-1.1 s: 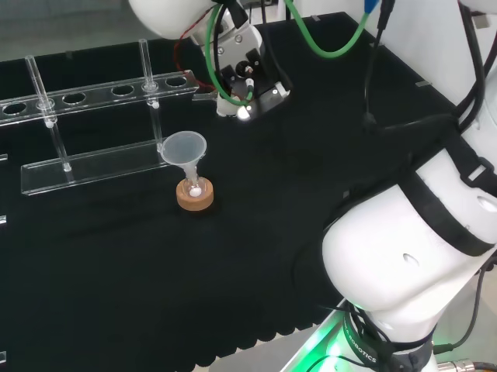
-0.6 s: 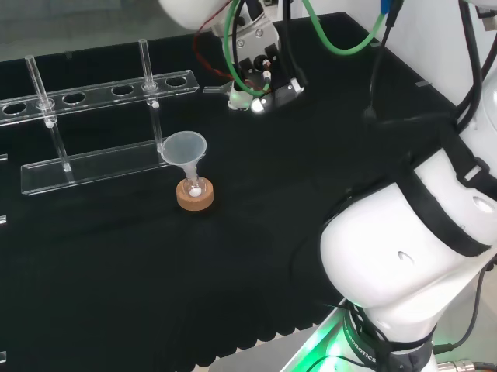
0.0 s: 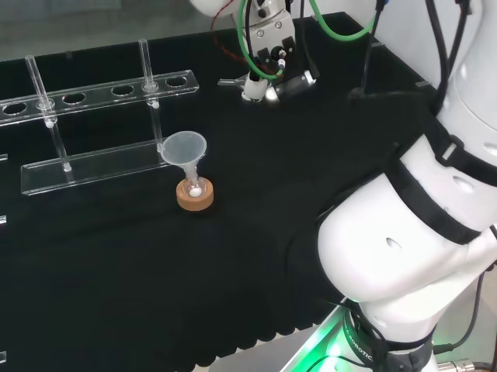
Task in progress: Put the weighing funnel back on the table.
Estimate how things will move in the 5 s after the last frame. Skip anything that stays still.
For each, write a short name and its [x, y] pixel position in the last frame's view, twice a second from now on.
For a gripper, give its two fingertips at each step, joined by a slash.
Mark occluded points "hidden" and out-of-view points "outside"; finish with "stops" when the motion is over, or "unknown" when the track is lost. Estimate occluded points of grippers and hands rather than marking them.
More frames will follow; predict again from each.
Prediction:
glass weighing funnel: [244, 83] [249, 84] [253, 96] [254, 105] [252, 117] [251, 126] [249, 130] [246, 132] [244, 134] stops
robot gripper: [248, 98]/[252, 81] [254, 98]/[258, 81] [258, 107]/[261, 92] [259, 116]/[262, 101] [257, 127]/[260, 113] [255, 136]/[258, 122] [254, 139]/[256, 126] [250, 142]/[253, 128] [248, 143]/[251, 130] [246, 143]/[249, 130] [246, 134]/[250, 118]

